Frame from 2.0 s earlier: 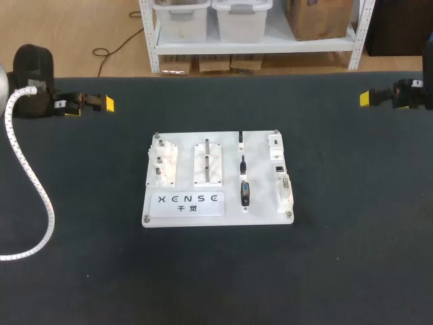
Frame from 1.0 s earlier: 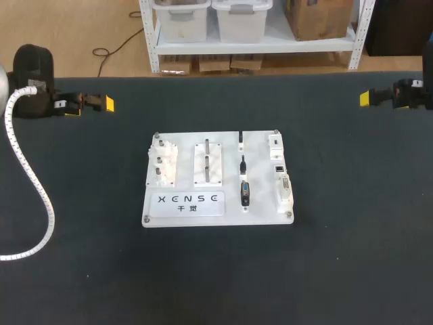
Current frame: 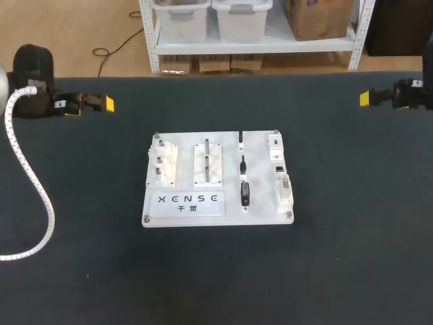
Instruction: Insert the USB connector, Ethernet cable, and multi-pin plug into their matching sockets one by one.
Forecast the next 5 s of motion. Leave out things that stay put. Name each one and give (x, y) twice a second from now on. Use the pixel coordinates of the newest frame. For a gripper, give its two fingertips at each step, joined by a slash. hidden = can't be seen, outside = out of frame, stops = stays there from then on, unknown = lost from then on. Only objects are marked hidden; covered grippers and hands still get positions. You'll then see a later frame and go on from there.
robot's left gripper: (79, 112)/(111, 108) (79, 112)/(111, 108) (102, 96)/(130, 108) (141, 105)/(156, 132) (165, 114)/(161, 148) (163, 126)/(151, 156) (160, 130)/(154, 159) (165, 127)/(163, 159) (177, 129)/(174, 160) stops

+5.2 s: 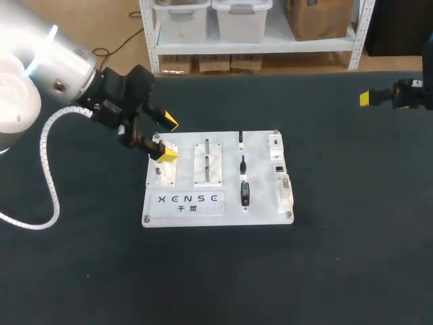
robot's right gripper: (363, 102)/(394, 104) (347, 95)/(377, 95) (278, 101)/(312, 104) (241, 121)/(279, 122) (233, 130)/(271, 129) (233, 130)/(271, 129) (231, 137)/(269, 135) (228, 141)/(262, 139) (238, 142)/(250, 141) (240, 136)/(244, 136) (252, 125)/(256, 125)

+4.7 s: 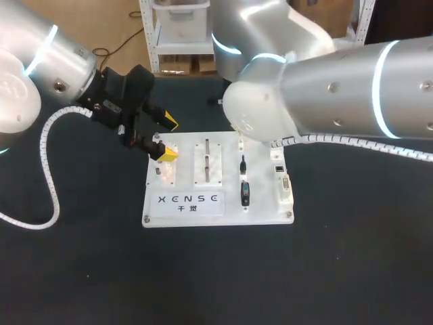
robot's right gripper: (240, 129)/(244, 129) (266, 129)/(270, 128) (276, 136)/(279, 136) (276, 138)/(280, 138) (277, 138)/(281, 138) (279, 136)/(282, 136) (279, 142)/(283, 142) (267, 133)/(285, 133) (236, 139)/(277, 139) (238, 163)/(264, 164) (243, 167)/(249, 167)

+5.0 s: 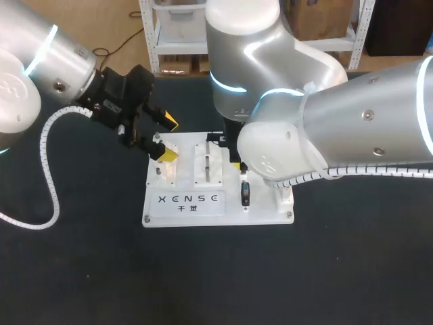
black Ethernet plug: (243, 165) (260, 163) (278, 161) (283, 159) (281, 160) (280, 163) (281, 162) (281, 162) (281, 165) hidden hidden
robot's right gripper: (243, 167)/(249, 167) (260, 155)/(266, 156) (282, 162)/(288, 162) (282, 161)/(288, 162) (278, 162)/(284, 163) (279, 164)/(285, 164) (279, 165)/(285, 166) (281, 164)/(287, 164) (280, 164)/(287, 165) (254, 148)/(285, 148) (231, 184)/(274, 182)

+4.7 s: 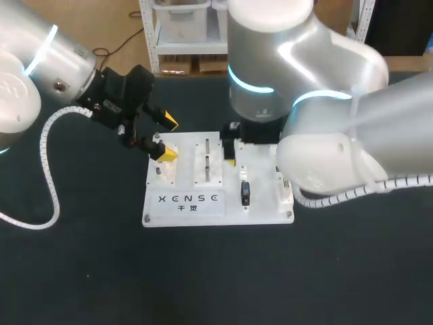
black multi-pin plug: (245, 194) (245, 194) (245, 194) (246, 192) (250, 186) (253, 180) (264, 175) (292, 175) (290, 177) stops
robot's right gripper: (239, 162)/(281, 160) (230, 191)/(273, 189) (227, 190)/(270, 190) (229, 186)/(271, 187) (240, 193)/(262, 193) (244, 194)/(251, 194) (260, 172)/(268, 173) (290, 176)/(298, 176) (288, 177)/(296, 178) stops

